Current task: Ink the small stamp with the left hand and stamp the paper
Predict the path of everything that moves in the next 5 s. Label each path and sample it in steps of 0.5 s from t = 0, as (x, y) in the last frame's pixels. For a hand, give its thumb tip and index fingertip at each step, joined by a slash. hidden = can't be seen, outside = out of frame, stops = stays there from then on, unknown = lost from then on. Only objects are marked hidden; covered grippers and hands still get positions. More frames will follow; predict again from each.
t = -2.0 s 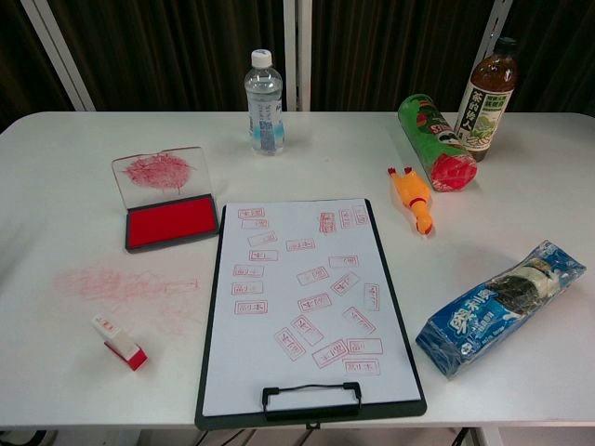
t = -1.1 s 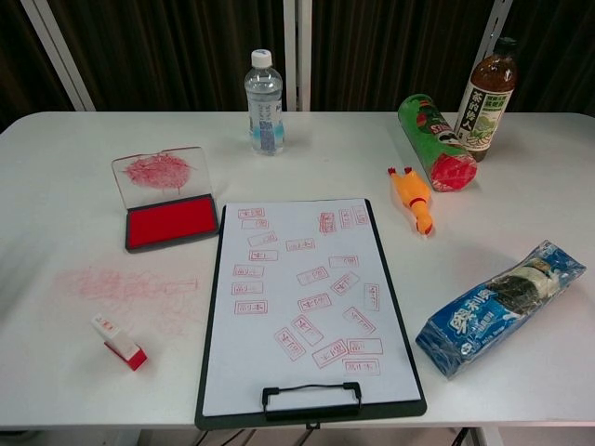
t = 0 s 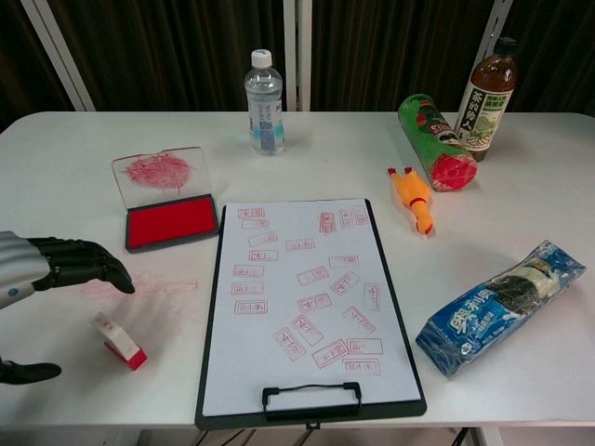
small white and red stamp: (120, 342) (120, 342) (120, 342) (120, 342) (120, 342) (118, 339) (119, 309) (132, 247) (163, 188) (173, 190) (171, 200)
left robot hand: (59, 370)/(131, 290) (92, 358)/(142, 309) (92, 351)/(128, 317) (96, 349)/(124, 322) (104, 348)/(128, 324) (106, 341)/(119, 325) (110, 312)/(115, 297) (123, 247)/(125, 231) (156, 184)/(160, 169) (170, 187)/(170, 173) (169, 196)/(168, 182)

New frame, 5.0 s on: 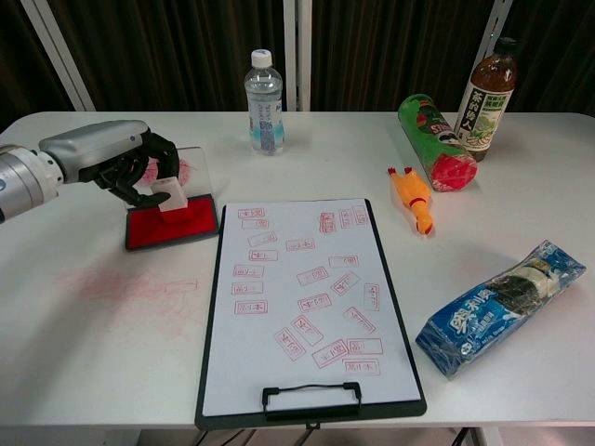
small white and red stamp: (171, 200) (170, 203) (179, 201) (231, 193) (296, 210) (289, 211) (289, 213) (287, 207) (260, 181) (137, 211) (90, 259)
left robot hand: (169, 196)/(168, 182) (170, 203)/(169, 188) (179, 203)/(178, 187) (229, 192)/(229, 175) (297, 210)/(297, 193) (291, 212)/(292, 195) (290, 216)/(291, 196) (288, 214)/(292, 191) (260, 188)/(264, 166) (136, 217)/(141, 194) (89, 264)/(94, 243)

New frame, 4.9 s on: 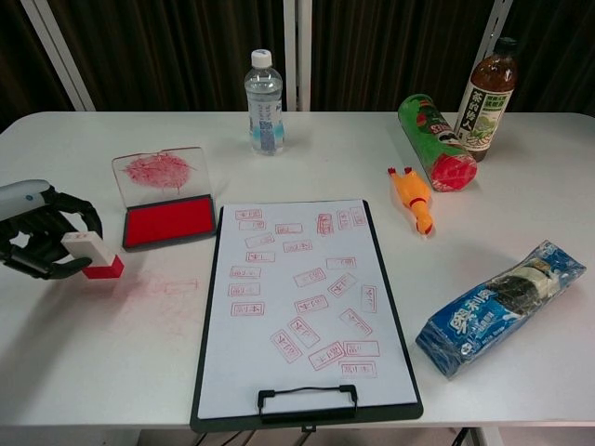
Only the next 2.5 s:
small white and red stamp: (92, 256) (85, 269) (84, 270) (83, 273) (89, 277) (100, 282)
left robot hand: (91, 261)/(97, 240) (82, 274)/(87, 253) (82, 276)/(87, 255) (80, 278)/(87, 259) (79, 284)/(88, 263) (78, 290)/(89, 266)

